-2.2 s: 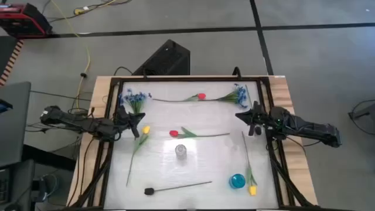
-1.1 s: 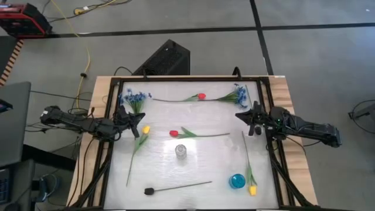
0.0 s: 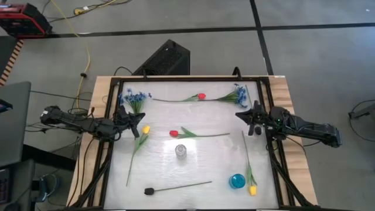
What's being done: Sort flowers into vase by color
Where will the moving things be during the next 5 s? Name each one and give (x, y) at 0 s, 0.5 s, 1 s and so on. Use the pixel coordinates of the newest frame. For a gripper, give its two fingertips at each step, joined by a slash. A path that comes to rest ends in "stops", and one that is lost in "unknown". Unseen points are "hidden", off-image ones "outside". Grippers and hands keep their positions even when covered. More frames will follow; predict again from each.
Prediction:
robot's left gripper: (145, 114)/(145, 114) (145, 114)/(145, 114) (145, 114)/(145, 114) (145, 114)/(145, 114) (145, 114)/(145, 114) (145, 114)/(145, 114) (147, 116)/(147, 116) (144, 106)/(144, 106) (139, 103)/(140, 104) (141, 104)/(144, 106) (142, 104)/(145, 107)
robot's right gripper: (236, 114)/(236, 114) (238, 107)/(238, 107) (234, 103)/(234, 102) (217, 97)/(219, 95) (207, 98)/(210, 94) (202, 110)/(204, 105) (210, 104)/(212, 99) (211, 97)/(215, 93) (185, 105)/(187, 99) (208, 100)/(211, 95) (213, 102)/(215, 97)

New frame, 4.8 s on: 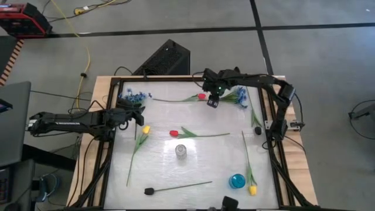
blue flower bunch: (229, 97) (229, 97) (226, 98) (223, 99) (221, 100) (221, 101) (221, 101) (220, 101) (216, 98) (216, 77) (222, 110)
robot's left gripper: (142, 105)/(145, 107) (141, 104)/(145, 106) (141, 103)/(144, 106) (142, 104)/(145, 107) (142, 103)/(145, 105) (145, 100)/(148, 103) (150, 105)/(152, 109) (151, 111)/(152, 115) (150, 112)/(152, 115) (147, 105)/(150, 108) (146, 103)/(149, 106)
robot's right gripper: (212, 100)/(214, 94) (214, 103)/(215, 99) (220, 108)/(220, 107) (218, 110)/(217, 108) (219, 113)/(216, 107) (222, 111)/(229, 109) (216, 110)/(223, 110) (217, 108)/(223, 109) (217, 106)/(217, 106) (219, 91)/(219, 91) (227, 126)/(228, 125)

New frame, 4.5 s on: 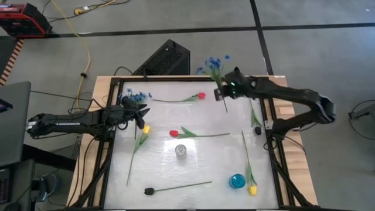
blue flower bunch: (216, 77) (222, 110) (229, 143) (234, 155) (239, 160) (239, 166) (234, 171) (229, 176) (232, 173) stops
robot's left gripper: (147, 105)/(150, 108) (146, 103)/(149, 106) (147, 102)/(150, 105) (148, 103)/(151, 106) (155, 117)/(157, 120) (157, 129)/(158, 133) (158, 135)/(160, 138) (158, 135)/(160, 138) (158, 139)/(159, 143) (158, 135)/(159, 139) (157, 119)/(160, 121)
robot's right gripper: (219, 91)/(219, 91) (227, 126)/(228, 125) (232, 154)/(233, 153) (234, 165)/(235, 164) (239, 170)/(239, 170) (240, 174)/(240, 173) (238, 177)/(238, 176) (238, 182)/(239, 175) (248, 183)/(249, 174) (239, 143)/(244, 137) (223, 119)/(228, 113)

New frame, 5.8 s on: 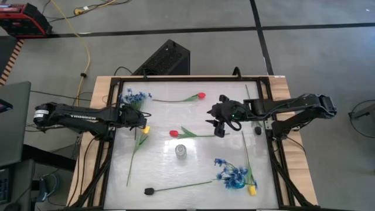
blue flower bunch: (135, 105) (135, 105) (148, 95) (164, 85) (177, 86) (188, 87) (188, 85) (186, 82) (195, 87) (189, 96) (182, 103)
robot's left gripper: (134, 118)/(138, 119) (136, 121)/(140, 122) (141, 116)/(141, 116) (167, 94)/(167, 94) (176, 101)/(176, 101) (186, 103)/(186, 103) (186, 101)/(186, 101) (185, 99)/(185, 99) (185, 96)/(185, 98) (183, 99)/(183, 101) (178, 101)/(179, 105)
robot's right gripper: (206, 121)/(207, 113) (206, 124)/(207, 116) (208, 129)/(209, 121) (207, 124)/(208, 115) (192, 112)/(193, 103) (183, 112)/(183, 104) (184, 111)/(184, 103) (182, 105)/(183, 100) (183, 102)/(183, 102) (198, 105)/(198, 105) (199, 107)/(200, 106)

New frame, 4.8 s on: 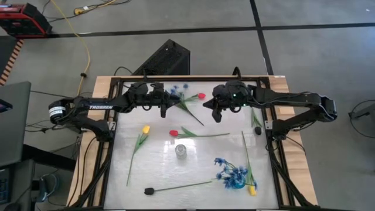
blue flower bunch: (182, 103) (182, 103) (182, 103) (183, 102) (184, 99) (197, 102) (218, 111) (238, 120) (248, 139) (251, 166) (247, 180)
robot's left gripper: (180, 99)/(180, 101) (175, 97)/(177, 101) (173, 98)/(175, 103) (171, 99)/(173, 104) (170, 100)/(172, 104) (170, 98)/(172, 103) (171, 99)/(173, 104) (176, 107)/(177, 112) (177, 113)/(178, 118) stops
robot's right gripper: (203, 105)/(203, 105) (192, 107)/(193, 106) (188, 112)/(191, 108) (190, 116)/(193, 112) (193, 111)/(193, 111) (217, 104)/(217, 103) (237, 118)/(237, 118) (244, 134)/(244, 133) (246, 150)/(246, 149) (251, 168)/(252, 166) (247, 184)/(247, 183)

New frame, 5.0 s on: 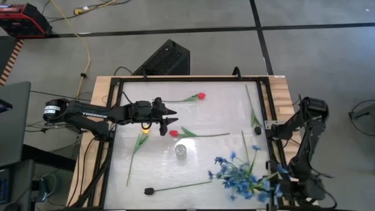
blue flower bunch: (247, 180) (236, 173) (237, 170) (243, 150) (239, 128) (228, 105) (217, 81) (212, 72) (206, 73) (202, 73) (201, 74)
robot's left gripper: (177, 113)/(178, 119) (177, 113)/(178, 119) (177, 115)/(178, 121) (179, 117)/(180, 122) (180, 117)/(180, 122) (193, 116)/(193, 121) (201, 110)/(200, 114) (202, 104)/(201, 108) (202, 104)/(201, 109) (202, 108)/(201, 110) (201, 111)/(201, 111)
robot's right gripper: (247, 184)/(247, 183) (237, 177)/(238, 176) (240, 176)/(240, 175) (244, 163)/(245, 162) (241, 118)/(242, 118) (225, 101)/(226, 100) (206, 95)/(207, 95) (208, 94)/(208, 93) (202, 93)/(202, 93) (199, 94)/(199, 93) (200, 99)/(199, 97)

